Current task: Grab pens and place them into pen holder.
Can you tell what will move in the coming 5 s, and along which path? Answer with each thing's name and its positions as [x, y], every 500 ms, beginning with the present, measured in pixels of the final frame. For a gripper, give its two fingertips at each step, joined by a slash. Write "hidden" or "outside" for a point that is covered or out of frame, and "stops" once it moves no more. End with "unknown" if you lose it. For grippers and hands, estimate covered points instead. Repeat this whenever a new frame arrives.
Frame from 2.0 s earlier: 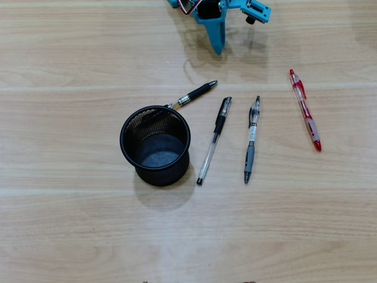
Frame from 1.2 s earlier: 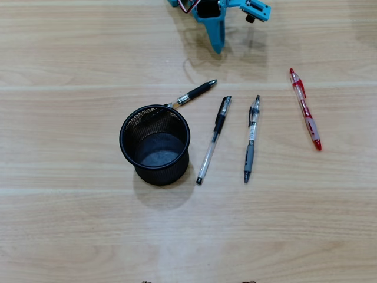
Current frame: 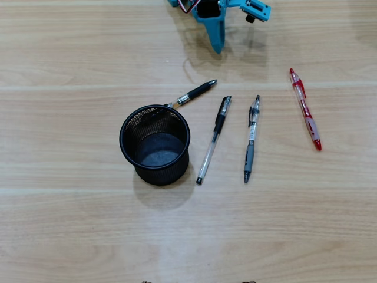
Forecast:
black retractable pen: [178, 103] [178, 103] [178, 103] [178, 103] [179, 103] [179, 100] [173, 82] [167, 70] [166, 48] [180, 122] [147, 152]
gripper: [220, 52]/[221, 48] [220, 52]/[221, 48] [201, 56]/[204, 52] [195, 51]/[199, 48] [195, 59]/[194, 51] [197, 79]/[192, 62] [192, 83]/[190, 79] [188, 82]/[189, 79] [151, 32]/[156, 33] [179, 137]/[184, 137] [149, 147]/[164, 146]

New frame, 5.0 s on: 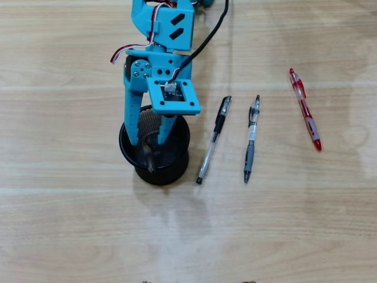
black retractable pen: [147, 152] [154, 149] [156, 149] stops
clear pen with black cap: [214, 140] [214, 140] [214, 140] [214, 140] [214, 140] [216, 140] [204, 112] [186, 105] [163, 130] [145, 149] [150, 152]
gripper: [149, 147]/[164, 146] [174, 79]/[187, 76] [223, 66]/[231, 57] [229, 110]/[253, 103] [222, 132]/[245, 126] [211, 135]/[214, 134] [218, 109]/[222, 108] [173, 109]/[178, 109] [160, 134]/[164, 134] [142, 148]/[148, 148] [152, 130]/[165, 130]

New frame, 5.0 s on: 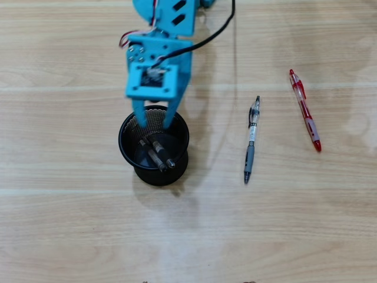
gray grip pen: [252, 139] [252, 139] [252, 139] [252, 139] [249, 137] [244, 134] [182, 141] [155, 143] [169, 138] stops
gripper: [152, 130]/[165, 130] [262, 105]/[272, 93] [259, 104]/[278, 94] [259, 120]/[278, 111] [253, 129]/[259, 126] [238, 136]/[242, 135] [159, 153]/[163, 153] [140, 138]/[150, 137] [227, 114]/[244, 108] [316, 88]/[329, 76] [304, 96]/[317, 84]

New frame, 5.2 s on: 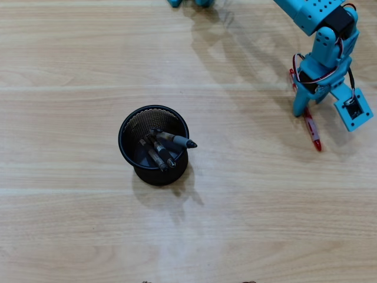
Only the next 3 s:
red pen: [305, 110] [262, 108] [184, 110] [159, 129] [149, 145] [144, 147] [140, 145]
gripper: [313, 105]/[323, 95] [292, 120]/[294, 118] [153, 117]/[157, 118] [152, 130]/[157, 130] [149, 168]/[156, 168] [144, 136]/[153, 135] [182, 30]/[185, 28]

